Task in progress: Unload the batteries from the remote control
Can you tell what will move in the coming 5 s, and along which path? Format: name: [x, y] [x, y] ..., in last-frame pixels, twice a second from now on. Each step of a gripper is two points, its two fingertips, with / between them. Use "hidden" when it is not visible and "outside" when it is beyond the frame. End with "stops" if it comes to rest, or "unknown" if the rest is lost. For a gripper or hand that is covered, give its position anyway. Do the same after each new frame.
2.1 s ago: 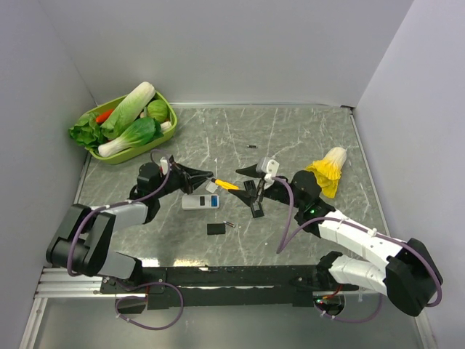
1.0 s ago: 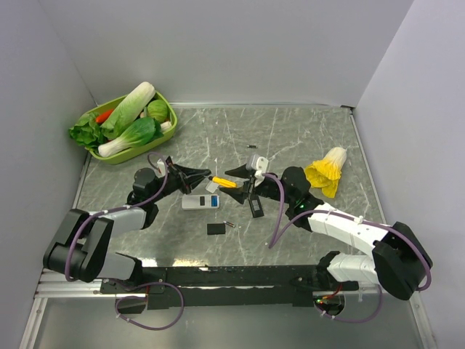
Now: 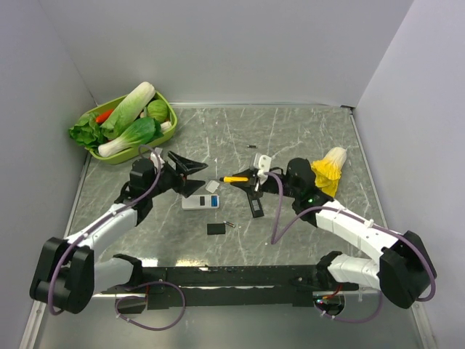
yellow-handled screwdriver: [230, 179] [228, 190] [222, 192] hidden hidden hidden hidden hidden hidden hidden hidden
robot's left gripper: [203, 181]/[206, 165] [179, 192]/[186, 183] [179, 198]/[184, 193] [179, 197]/[183, 194] [181, 196]/[184, 193] [180, 194]/[183, 191] [186, 194]/[186, 194] [185, 197]/[185, 197] [184, 200]/[184, 200] stops
robot's right gripper: [230, 182]/[231, 177] [229, 192]/[229, 187] [222, 194]/[221, 190] [220, 195]/[219, 191] [216, 196]/[215, 191] [210, 195]/[210, 191] [212, 194]/[212, 189] [208, 195]/[208, 190] [197, 195]/[197, 191] [195, 196]/[196, 192] [194, 199]/[194, 195]

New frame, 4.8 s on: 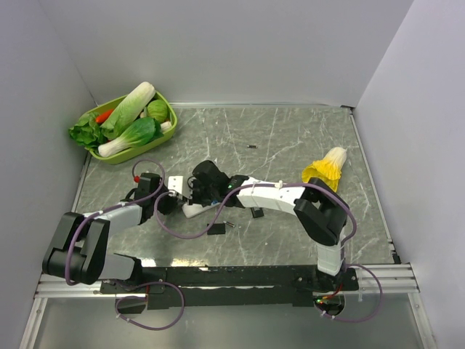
white remote control: [201, 207] [203, 207] [209, 204] [211, 204] [213, 203] stops
robot's left gripper: [183, 202]/[183, 202] [183, 203]/[183, 203] [181, 199]/[181, 199] [181, 199]/[181, 199] [182, 199]/[182, 199] [182, 200]/[182, 199] [187, 201]/[191, 197] [190, 203]/[193, 200] [206, 188]/[212, 184] [197, 198]/[204, 192] [192, 203]/[199, 198]
robot's right gripper: [194, 199]/[194, 195] [196, 198]/[196, 194] [202, 197]/[203, 194] [207, 196]/[207, 192] [208, 195]/[209, 191] [209, 192]/[210, 188] [223, 176]/[224, 173] [226, 172]/[229, 170] [238, 162]/[240, 163] [231, 171]/[233, 170] [234, 174]/[236, 172]

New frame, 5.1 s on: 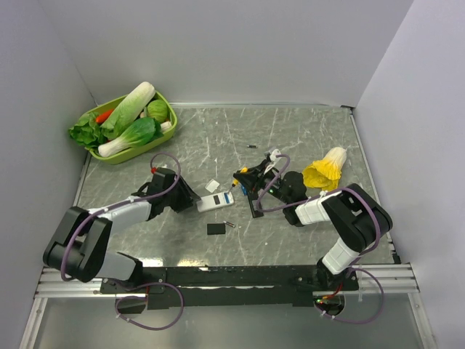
yellow-handled screwdriver: [235, 182] [235, 182] [237, 182] [236, 183] [237, 185] [238, 189] [237, 194] [233, 206] [232, 210] [229, 207] [227, 202]
white remote control: [215, 201] [215, 201] [216, 200] [215, 200] [214, 200] [213, 200] [211, 202] [205, 209] [205, 214] stops
robot's left gripper: [192, 203]/[199, 198] [194, 202]/[201, 197] [194, 194]/[201, 189] [195, 198]/[201, 194] [195, 197]/[197, 195] [196, 192]/[196, 192] [196, 193]/[196, 192] [196, 193]/[197, 193] [199, 194]/[200, 193] [206, 216]/[206, 216] [205, 225]/[205, 225]
robot's right gripper: [234, 173]/[236, 171] [234, 173]/[237, 171] [236, 174]/[238, 173] [235, 175]/[237, 174] [238, 178]/[240, 177] [237, 182]/[239, 181] [234, 194]/[236, 191] [235, 209]/[237, 206] [234, 213]/[236, 211] [232, 210]/[234, 208] [228, 205]/[230, 203]

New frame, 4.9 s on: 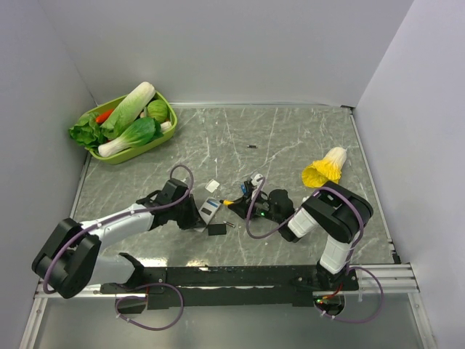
yellow-handled screwdriver: [227, 202] [227, 202] [230, 205] [231, 209] [230, 211] [228, 212] [226, 212] [229, 204] [248, 193] [259, 191] [259, 192]
white remote control: [206, 214] [205, 214] [205, 212] [204, 209] [201, 207] [201, 206] [203, 200] [209, 190] stops
small white battery cover: [212, 186] [212, 186] [212, 186] [212, 186] [212, 186] [212, 186] [228, 175] [261, 153] stops
small dark battery: [252, 146] [252, 146] [252, 146] [252, 146] [252, 146] [252, 146] [252, 145] [250, 141] [242, 135] [235, 131] [228, 127]
robot's left gripper: [205, 224]/[205, 224] [202, 222]/[202, 222] [189, 214]/[197, 211] [180, 226]/[199, 210] [187, 214]/[199, 193] [187, 213]/[198, 193] [191, 200]/[192, 198] [192, 205]/[194, 203] [186, 184]/[205, 174] [202, 171]/[224, 175] [202, 119]/[217, 116]
robot's right gripper: [228, 205]/[230, 203] [227, 203]/[229, 201] [234, 207]/[236, 205] [233, 214]/[235, 212] [231, 217]/[234, 215] [231, 219]/[234, 218] [230, 217]/[233, 215] [230, 215]/[232, 213] [248, 199]/[251, 197] [265, 195]/[268, 194] [263, 197]/[266, 196]

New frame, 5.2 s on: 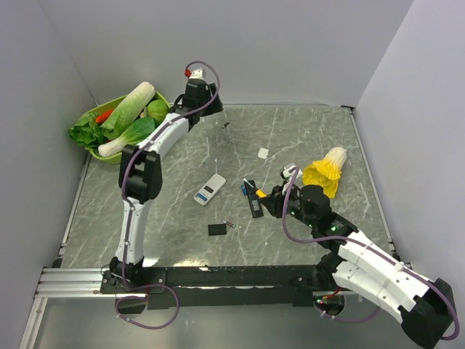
yellow-handled screwdriver: [258, 191] [257, 190] [257, 188] [258, 188] [260, 189] [263, 189] [267, 191] [266, 192] [267, 193] [249, 199] [232, 205]
white remote control: [210, 189] [210, 189] [210, 189] [210, 189] [210, 189] [210, 189] [210, 189] [210, 189] [207, 189] [205, 194] [203, 198]
robot's left gripper: [206, 109]/[221, 105] [209, 114]/[219, 107] [211, 115]/[219, 105] [212, 116]/[219, 107] [202, 93]/[213, 84] [202, 145]/[224, 144] [199, 177]/[221, 183] [202, 180]/[223, 187] [203, 182]/[213, 183] [192, 200]/[201, 192] [192, 200]/[198, 189]
robot's right gripper: [261, 199]/[263, 197] [260, 198]/[263, 196] [263, 195]/[266, 194] [262, 196]/[265, 194] [264, 196]/[266, 194] [270, 199]/[273, 197] [272, 202]/[274, 200] [271, 203]/[274, 201] [273, 204]/[276, 201] [262, 209]/[265, 207] [235, 209]/[238, 207]

